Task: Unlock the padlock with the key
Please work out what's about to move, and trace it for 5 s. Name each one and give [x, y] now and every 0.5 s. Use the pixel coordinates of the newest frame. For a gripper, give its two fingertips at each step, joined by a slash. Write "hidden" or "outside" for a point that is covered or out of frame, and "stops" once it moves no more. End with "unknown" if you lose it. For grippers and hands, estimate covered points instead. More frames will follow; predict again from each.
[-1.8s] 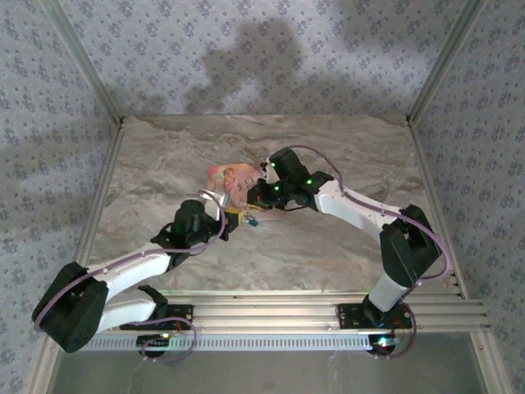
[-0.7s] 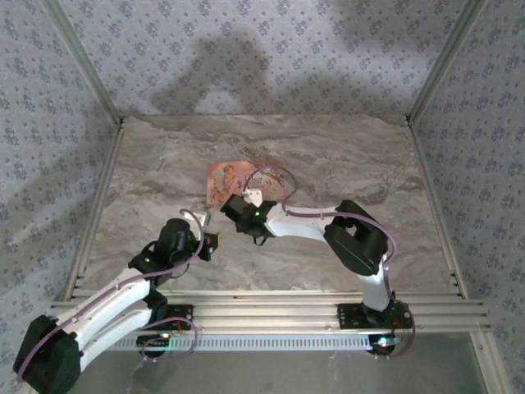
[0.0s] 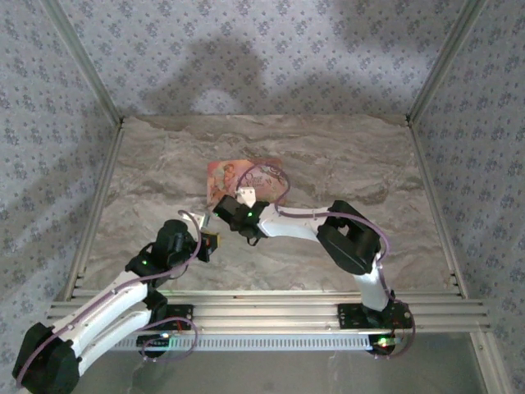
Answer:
small silver key: [221, 240] [220, 240] [221, 240] [225, 236] [231, 233] [237, 229] [242, 224] [243, 219] [244, 215] stops
robot's left gripper: [217, 236]/[217, 236] [217, 237]/[217, 237] [216, 237]/[216, 237] [224, 235]/[224, 235] [234, 222]/[234, 222] [237, 226]/[237, 226] [239, 224]/[239, 224] [240, 221]/[240, 221] [242, 217]/[242, 217] stops
robot's right gripper: [239, 217]/[253, 216] [243, 213]/[255, 213] [248, 211]/[253, 210] [249, 205]/[254, 205] [254, 209]/[258, 210] [249, 207]/[253, 208] stops

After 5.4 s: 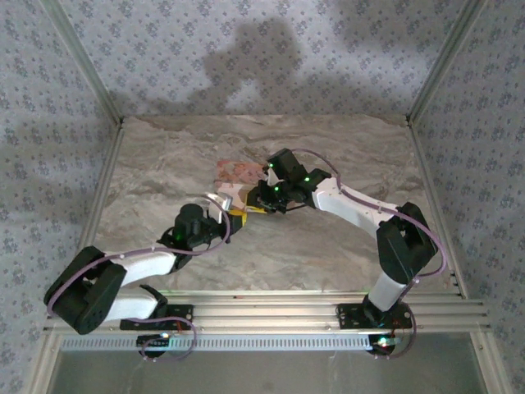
small blue padlock: [249, 209] [250, 210] [251, 211] [252, 211] [253, 210] hidden hidden [258, 209] stops
small silver key: [247, 213] [248, 214] [249, 216] [250, 214] [249, 215] [240, 223] [234, 221] [239, 208] hidden hidden [255, 213]
robot's left gripper: [245, 215]/[245, 215] [244, 217]/[244, 217] [245, 216]/[245, 216] [248, 215]/[248, 215] [248, 215]/[248, 215] [240, 225]/[240, 225] [228, 221]/[228, 222] [236, 210]/[236, 210] [245, 203]/[245, 203] [244, 202]/[244, 202] [241, 200]/[250, 209]
robot's right gripper: [247, 206]/[251, 207] [249, 208]/[253, 210] [249, 208]/[253, 210] [251, 208]/[255, 209] [252, 207]/[256, 208] [249, 205]/[253, 206] [251, 214]/[261, 215] [255, 192]/[263, 194] [245, 189]/[255, 194] [242, 192]/[250, 196] [244, 194]/[244, 194]

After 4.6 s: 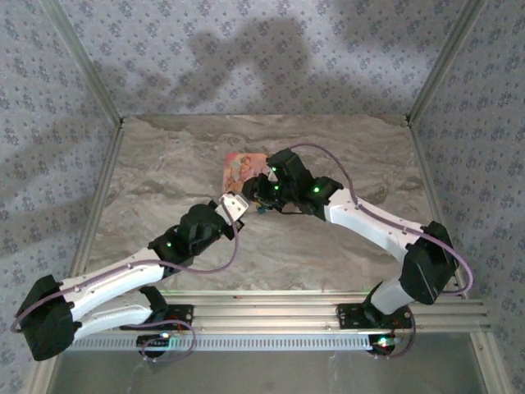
small silver key: hidden [255, 213] [243, 193] [242, 191] [241, 190] [242, 191] [243, 191] [232, 203] [221, 221] stops
robot's left gripper: [244, 202]/[245, 202] [241, 200]/[252, 212] [238, 189]/[242, 194] [242, 187]/[243, 190] [237, 186]/[238, 190] [239, 188]/[240, 192] [240, 191]/[240, 191] [231, 198]/[231, 198] [218, 222]/[218, 222] [217, 226]/[217, 226] [217, 227]/[217, 227]
robot's right gripper: [242, 193]/[249, 197] [244, 191]/[244, 191] [243, 181]/[243, 181] [239, 179]/[239, 179] [239, 182]/[239, 182] [237, 183]/[237, 183] [237, 184]/[237, 184] [247, 174]/[256, 170] [258, 223]/[274, 221] [254, 209]/[268, 209] [254, 210]/[266, 210]

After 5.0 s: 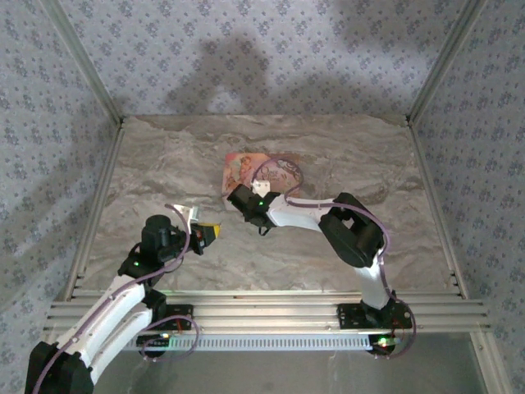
small silver key: [221, 224] [221, 224] [221, 225] [231, 220] [244, 214] [250, 211] [252, 208] stops
robot's left gripper: [217, 227]/[217, 227] [218, 227]/[218, 227] [218, 228]/[218, 228] [236, 231]/[236, 231] [247, 218]/[247, 218] [247, 214]/[247, 214] [249, 212]/[249, 212] stops
robot's right gripper: [254, 210]/[266, 210] [257, 207]/[266, 207] [258, 206]/[263, 206] [262, 203]/[266, 204] [260, 204]/[264, 206] [258, 203]/[261, 205] stops

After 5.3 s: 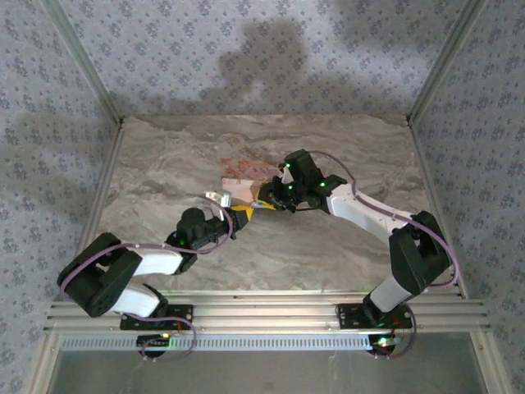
small silver key: [253, 207] [255, 206] [256, 207] [256, 215] [257, 222] [258, 228] [259, 233] [260, 233] [260, 232] [260, 230] [261, 227]
robot's left gripper: [250, 209]/[250, 209] [252, 209]/[252, 209] [253, 207]/[253, 207] [254, 213]/[254, 213] [257, 233]/[257, 233] [258, 233]/[258, 233] [257, 234]/[257, 234] [258, 233]/[258, 233] [258, 234]/[258, 234] [256, 230]/[261, 233] [254, 226]/[259, 228]
robot's right gripper: [258, 199]/[261, 201] [257, 199]/[260, 201] [257, 201]/[260, 203] [256, 207]/[259, 208] [254, 221]/[256, 221] [249, 220]/[259, 224] [261, 225]/[274, 229] [256, 222]/[269, 227] [257, 220]/[264, 224] stops

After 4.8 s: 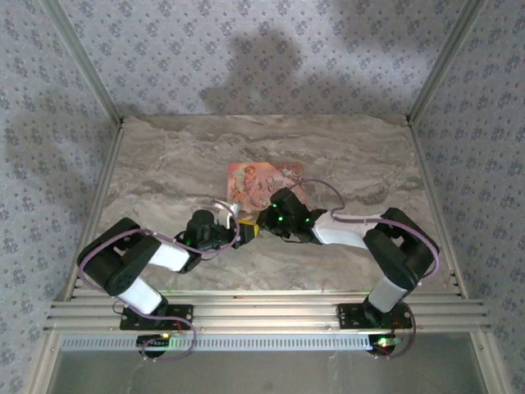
pink illustrated box: [267, 188] [267, 186] [267, 185] [264, 184] [260, 183] [256, 182] [241, 190] [230, 196] stops
robot's left gripper: [251, 224]/[257, 227] [255, 227]/[260, 229] [259, 224]/[260, 224] [256, 225]/[257, 225] [249, 220]/[250, 220] [239, 220]/[240, 220] [209, 220]/[209, 220] [199, 225]/[200, 225] stops
robot's right gripper: [259, 221]/[263, 223] [259, 220]/[262, 222] [258, 218]/[262, 221] [255, 218]/[267, 227] [269, 213]/[283, 221] [279, 208]/[294, 215] [283, 206]/[298, 212] [275, 201]/[290, 206] [268, 200]/[282, 204] stops

